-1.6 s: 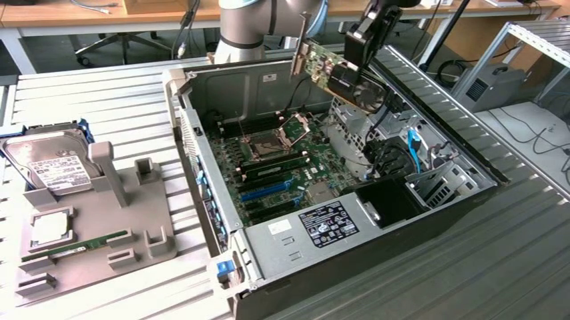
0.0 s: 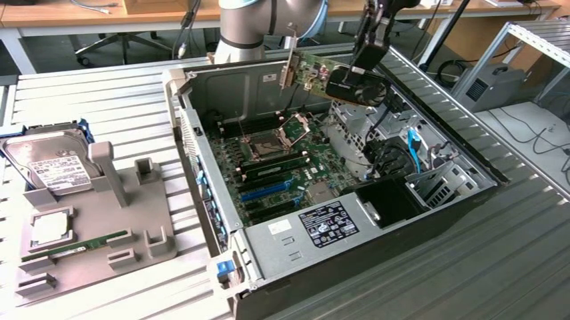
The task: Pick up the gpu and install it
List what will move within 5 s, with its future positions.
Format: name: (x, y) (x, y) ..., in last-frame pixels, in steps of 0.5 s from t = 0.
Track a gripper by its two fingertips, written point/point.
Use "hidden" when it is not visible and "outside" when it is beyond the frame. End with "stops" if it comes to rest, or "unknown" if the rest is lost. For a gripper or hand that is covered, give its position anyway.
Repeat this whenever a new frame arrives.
graphics card: (337, 79) (335, 81) (334, 82) (333, 83) (332, 85) (332, 86) (331, 87) (330, 88) stops

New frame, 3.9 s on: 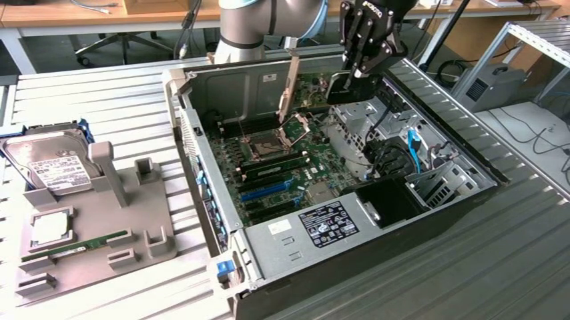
graphics card: (329, 89) (329, 89) (328, 89) (326, 89) (324, 90) (322, 91) (320, 92) (319, 93) (317, 96) (316, 98) (314, 100)
gripper: (346, 77)/(351, 84) (346, 77)/(351, 84) (345, 77)/(350, 84) (342, 77)/(348, 84) (340, 78)/(345, 85) (337, 78)/(342, 85) (336, 78)/(341, 86) (335, 80)/(340, 87) (333, 85)/(338, 92) (332, 87)/(336, 94) (329, 88)/(333, 95)

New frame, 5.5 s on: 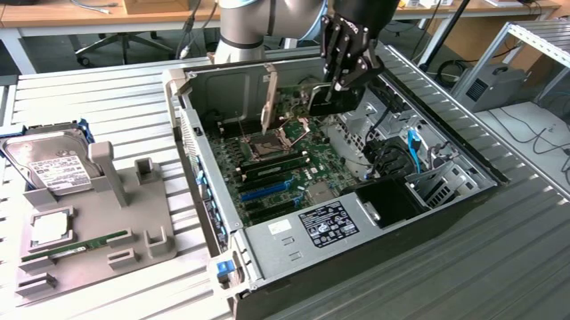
graphics card: (313, 102) (312, 105) (310, 108) (310, 111) (310, 112) (309, 114) (308, 114) (308, 115) (307, 117) stops
gripper: (328, 89)/(332, 96) (327, 91)/(331, 98) (326, 93)/(330, 100) (324, 97)/(329, 104) (324, 99)/(328, 106) (323, 100)/(327, 107) (322, 101)/(327, 108) (322, 102)/(326, 109) (321, 103)/(325, 110) stops

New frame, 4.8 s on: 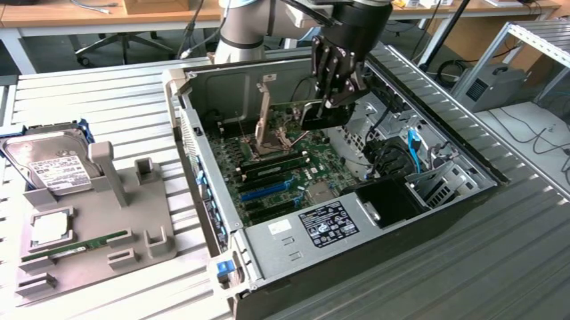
graphics card: (305, 119) (304, 121) (303, 122) (301, 124) (300, 126) (299, 126) (298, 127) (298, 128) stops
gripper: (319, 105)/(323, 112) (318, 107)/(322, 115) (317, 109)/(321, 117) (316, 111)/(320, 118) (314, 112)/(318, 120) (313, 114)/(317, 121) (313, 114)/(317, 121) (312, 114)/(316, 122) (311, 114)/(315, 122) (309, 116)/(313, 123) (306, 117)/(310, 124)

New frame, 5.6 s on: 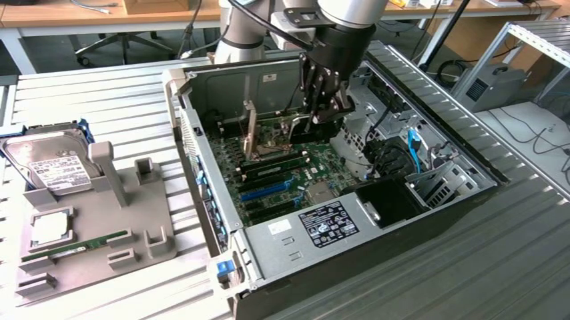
graphics card: (295, 132) (297, 135) (297, 137) (297, 139) (295, 140) (292, 144) (289, 149) (286, 153) (284, 157) (282, 159) (281, 161)
gripper: (307, 118)/(311, 126) (310, 123)/(314, 130) (311, 125)/(315, 132) (310, 125)/(315, 133) (309, 127)/(313, 135) (307, 131)/(311, 139) (303, 135)/(308, 143) (300, 140)/(304, 148) (298, 143)/(302, 151) (295, 148)/(299, 155) (293, 151)/(297, 158)

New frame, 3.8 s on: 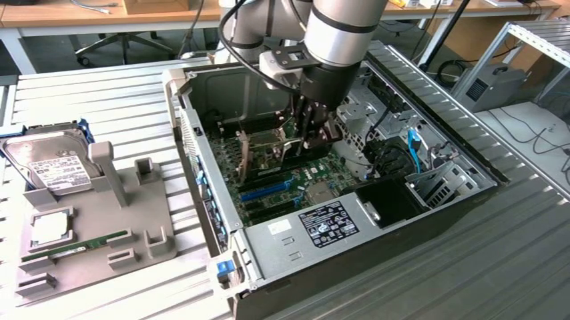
graphics card: (285, 156) (283, 158) (281, 160) (280, 163) (278, 165) (277, 166) (277, 168) (275, 170) (272, 172) stops
gripper: (299, 142)/(303, 149) (296, 147)/(300, 154) (294, 150)/(298, 157) (292, 152)/(296, 160) (290, 153)/(294, 161) (289, 154)/(293, 162) (289, 156)/(293, 164) (286, 157)/(290, 164) (285, 158)/(288, 166) stops

